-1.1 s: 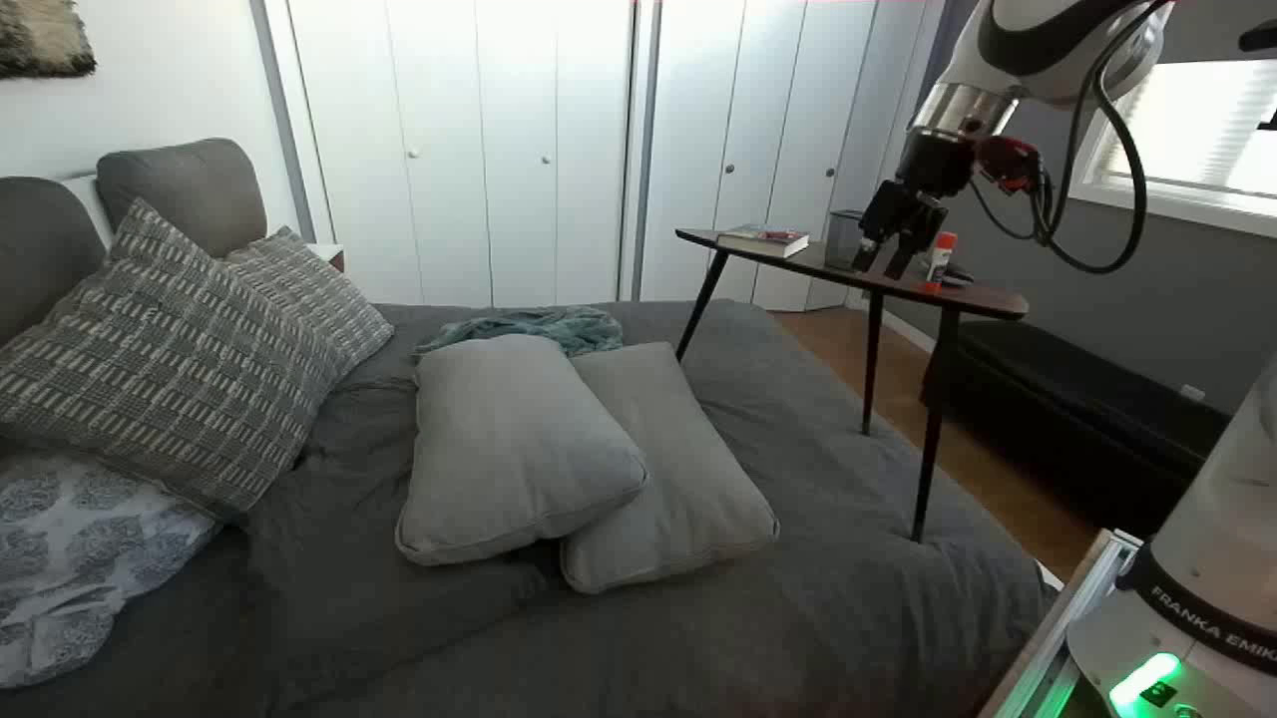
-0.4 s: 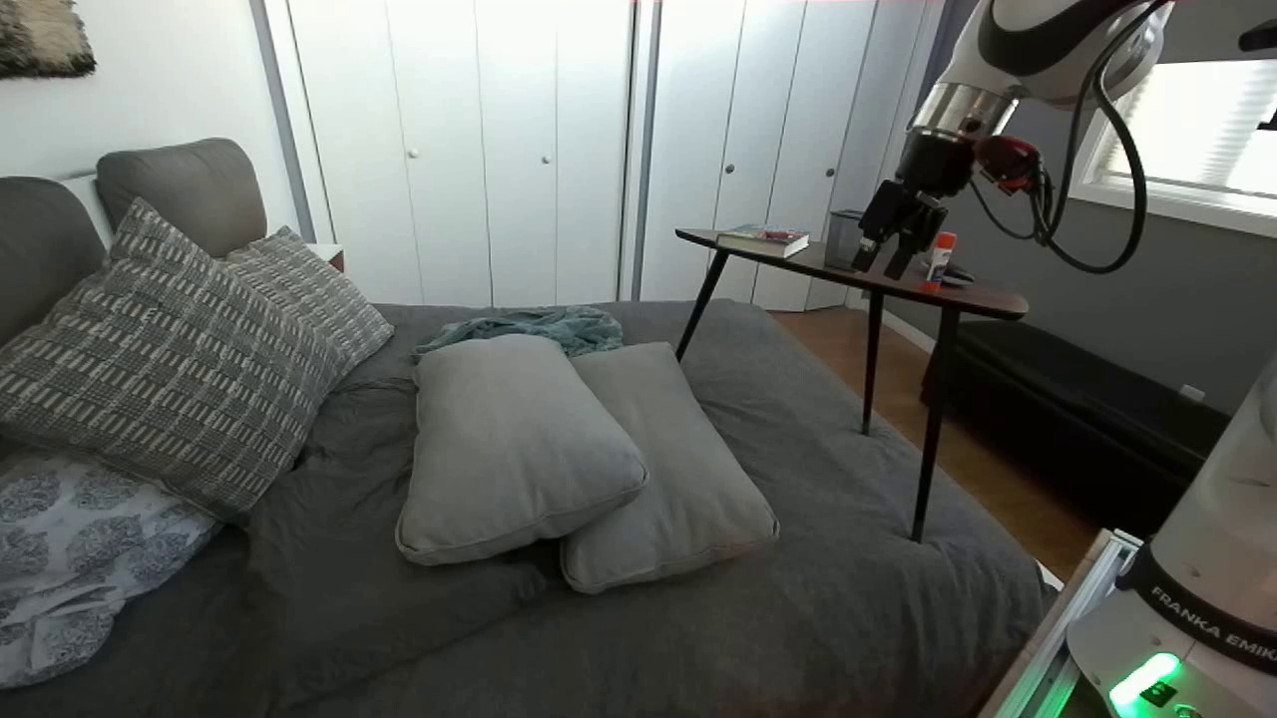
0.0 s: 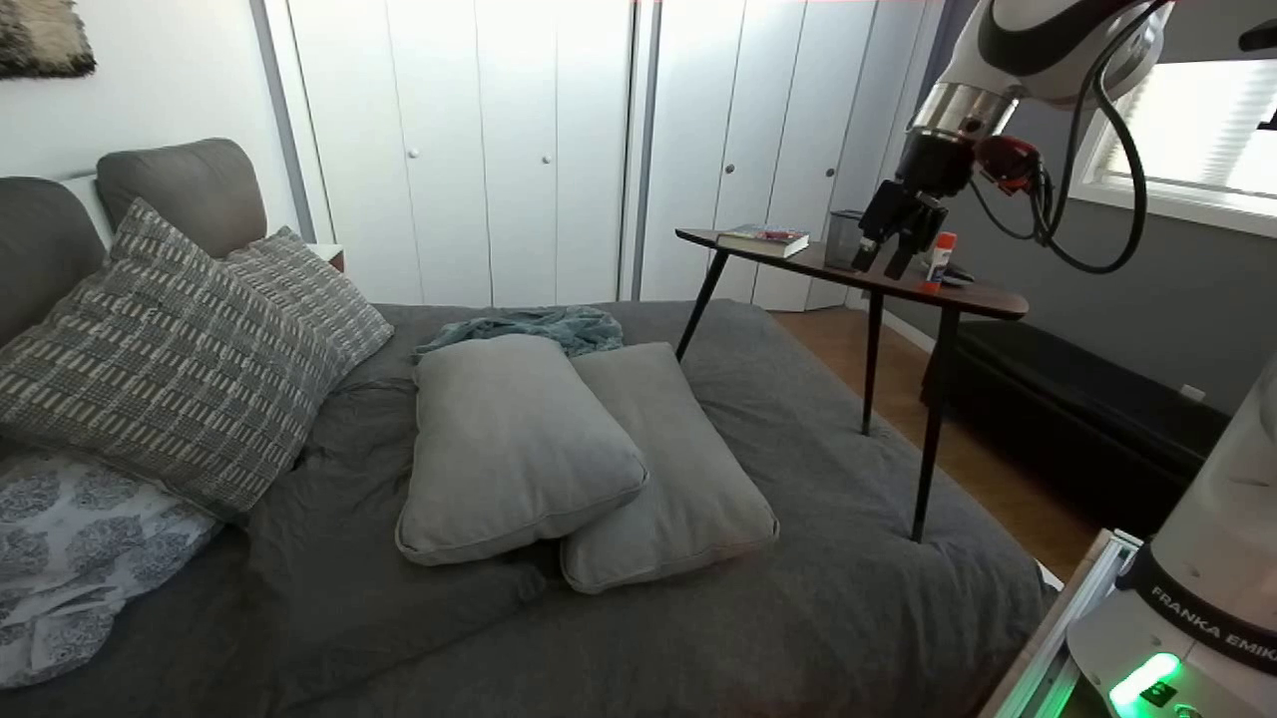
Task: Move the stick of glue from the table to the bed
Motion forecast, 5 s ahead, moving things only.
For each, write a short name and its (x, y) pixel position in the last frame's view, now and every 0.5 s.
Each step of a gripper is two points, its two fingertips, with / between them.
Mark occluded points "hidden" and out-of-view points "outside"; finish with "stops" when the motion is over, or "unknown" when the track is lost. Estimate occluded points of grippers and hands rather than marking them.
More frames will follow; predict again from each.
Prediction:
orange and white glue stick: (938, 261) (938, 261) (938, 261) (938, 261) (938, 261) (938, 261) (938, 261) (938, 261) (937, 262) (916, 265) (853, 278)
gripper: (891, 277)/(860, 271) (896, 248)/(862, 242) (952, 216)/(908, 214) (1026, 219)/(971, 215) (1019, 213)/(965, 202) (1003, 235)/(953, 222) (985, 230)/(936, 219) (974, 238)/(925, 230) (955, 246)/(925, 241) (935, 245)/(919, 242) (845, 264)/(830, 261)

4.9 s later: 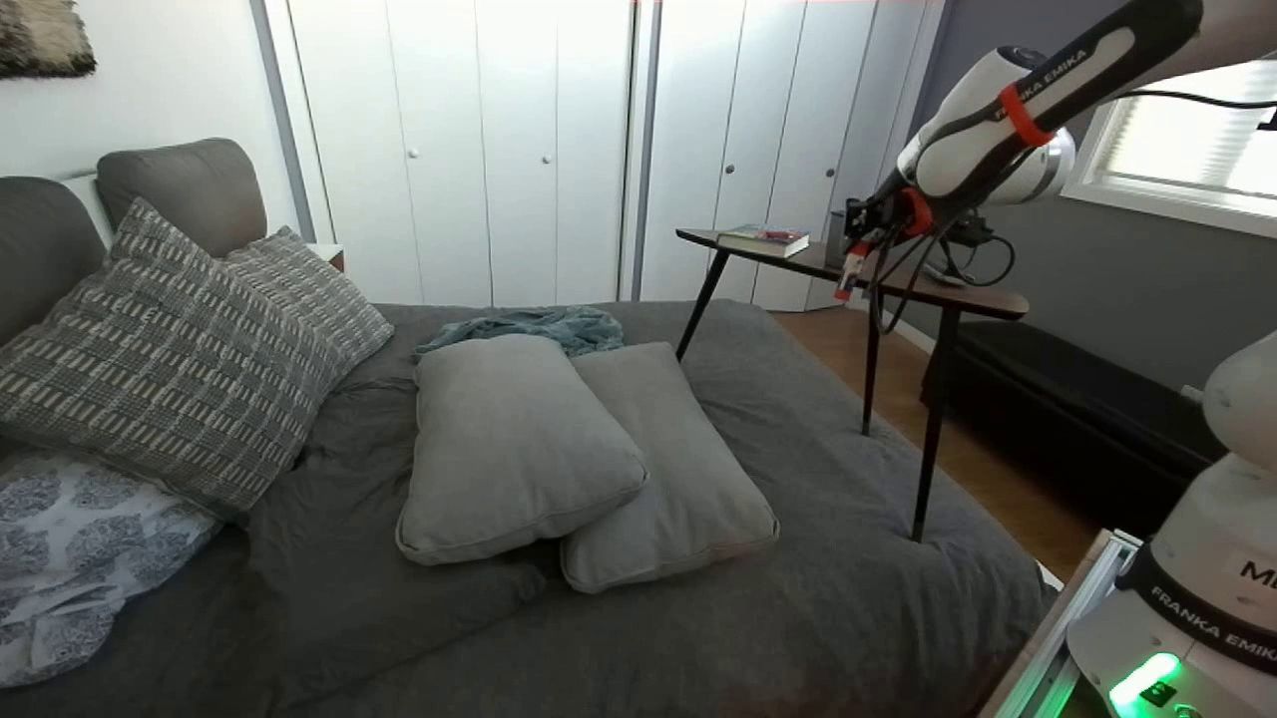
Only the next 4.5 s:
orange and white glue stick: (852, 269) (853, 300) (834, 319) (812, 361) (791, 404) (785, 437) (791, 465) (780, 480) (774, 492) (770, 501)
gripper: (861, 254)/(846, 250) (858, 283)/(843, 281) (837, 305)/(823, 303) (795, 384)/(781, 383) (790, 390)/(776, 389) (781, 436)/(768, 432) (802, 467)/(789, 463) (785, 469)/(772, 466) (779, 483)/(766, 481) (778, 462)/(746, 458)

